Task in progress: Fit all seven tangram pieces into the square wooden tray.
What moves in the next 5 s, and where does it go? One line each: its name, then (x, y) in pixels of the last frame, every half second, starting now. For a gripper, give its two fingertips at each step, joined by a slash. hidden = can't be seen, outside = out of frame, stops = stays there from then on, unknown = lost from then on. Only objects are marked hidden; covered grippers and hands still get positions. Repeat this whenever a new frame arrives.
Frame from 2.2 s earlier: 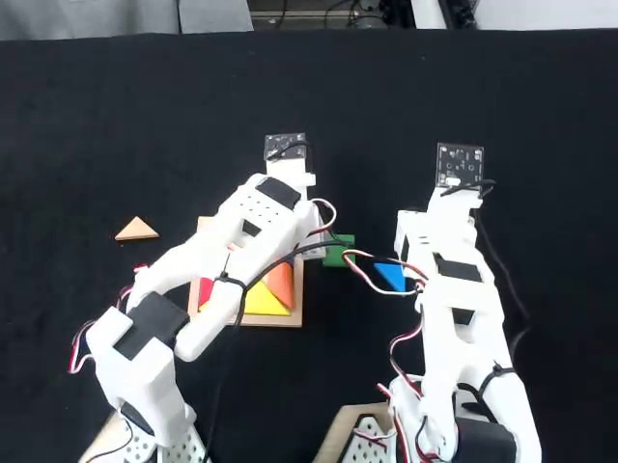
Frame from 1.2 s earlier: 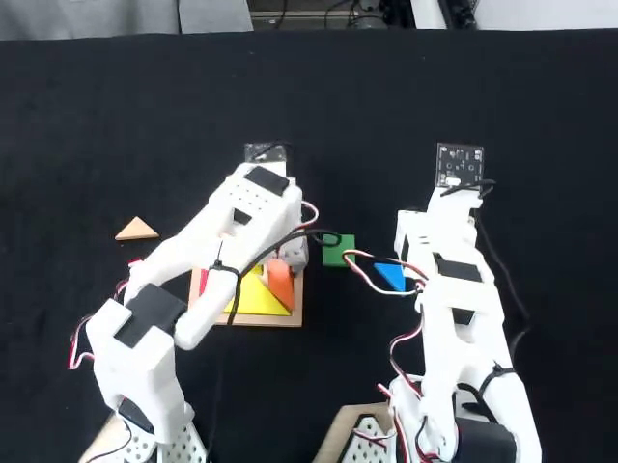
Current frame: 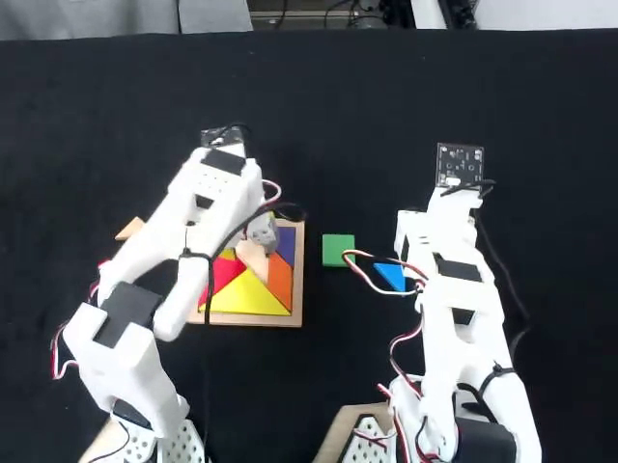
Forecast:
left gripper: (225, 254)/(234, 253) (232, 258)/(240, 257) (226, 258)/(235, 256) (166, 220)/(178, 217) (88, 256)/(94, 251) (97, 271)/(104, 267) (101, 277)/(108, 272) (102, 277)/(108, 272) (103, 278)/(110, 273) (106, 279)/(113, 275) (109, 280)/(115, 276)
right gripper: (431, 253)/(440, 254) (431, 253)/(440, 254) (430, 253)/(440, 254) (427, 254)/(436, 254) (406, 256)/(416, 254) (402, 252)/(411, 248) (401, 258)/(409, 245) (403, 277)/(408, 256) (407, 283)/(420, 266) (409, 281)/(426, 269) (402, 283)/(419, 270)

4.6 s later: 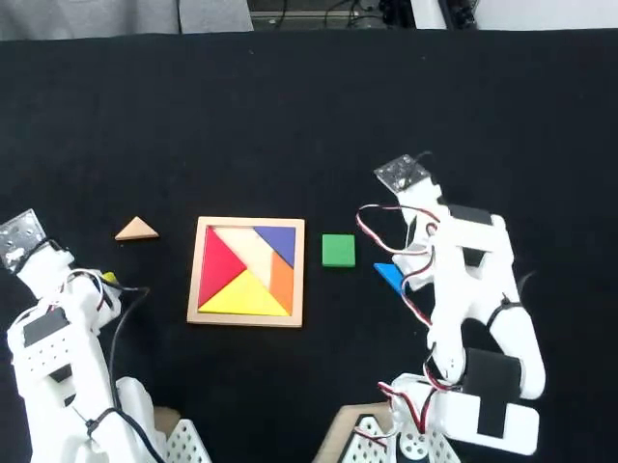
small blue triangle: (393, 274) (386, 277) hidden hidden (367, 263) stops
right gripper: (409, 281)/(427, 269) (400, 284)/(417, 270) (377, 280)/(394, 264) (371, 269)/(388, 254) (379, 270)/(382, 246) (379, 274)/(378, 249) (380, 276)/(379, 251) (383, 275)/(382, 250) (381, 274)/(380, 249) (380, 273)/(379, 248) (376, 275)/(376, 250)

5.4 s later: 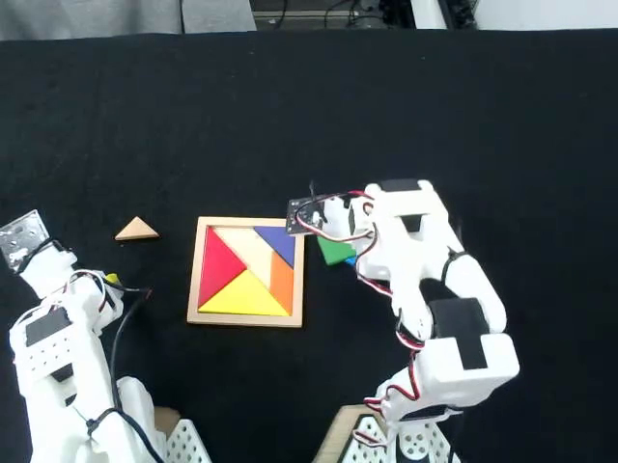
small blue triangle: (364, 262) (368, 266) hidden (374, 272) (374, 270) (373, 269) (370, 267) (366, 272) (367, 273) hidden hidden
right gripper: (372, 273)/(373, 250) (373, 272)/(374, 252) (376, 266)/(380, 245) (380, 268)/(385, 244) (387, 285)/(385, 259) (383, 285)/(381, 258) (382, 279)/(381, 252) (379, 280)/(378, 253) (373, 286)/(373, 260) (369, 284)/(377, 259) (368, 278)/(377, 254)

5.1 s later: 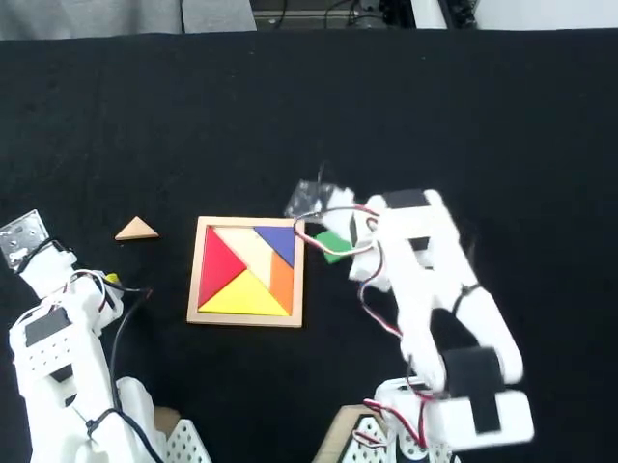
right gripper: (368, 277)/(377, 253) (361, 265)/(373, 242) (364, 284)/(377, 262) (366, 286)/(378, 265) (366, 281)/(375, 267) (367, 265)/(376, 251) (342, 243)/(349, 228) (300, 223)/(303, 207) (260, 214)/(261, 198) (238, 240)/(237, 225) (238, 243)/(236, 228)

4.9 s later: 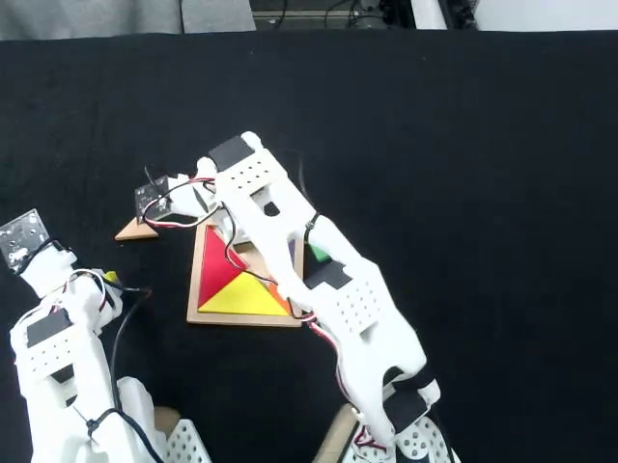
right gripper: (238, 243)/(237, 228) (237, 244)/(234, 227) (236, 244)/(231, 227) (259, 189)/(259, 173) (262, 235)/(265, 227) (242, 246)/(245, 238) (238, 244)/(241, 236) (244, 221)/(247, 212) (322, 236)/(330, 226) (348, 250)/(362, 238) (331, 254)/(350, 238)

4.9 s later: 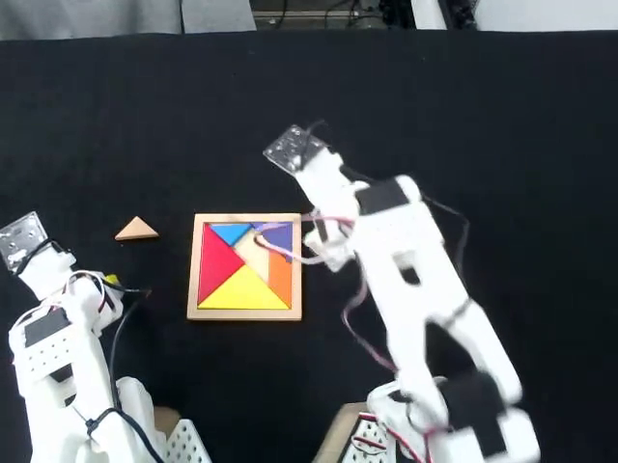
right gripper: (334, 255)/(351, 239) (320, 251)/(342, 233) (315, 249)/(338, 230) (316, 245)/(338, 226) (315, 244)/(337, 226) (314, 245)/(336, 227) (284, 242)/(307, 223) (255, 239)/(277, 220) (247, 245)/(269, 226) (244, 253)/(266, 234) (242, 258)/(264, 239)

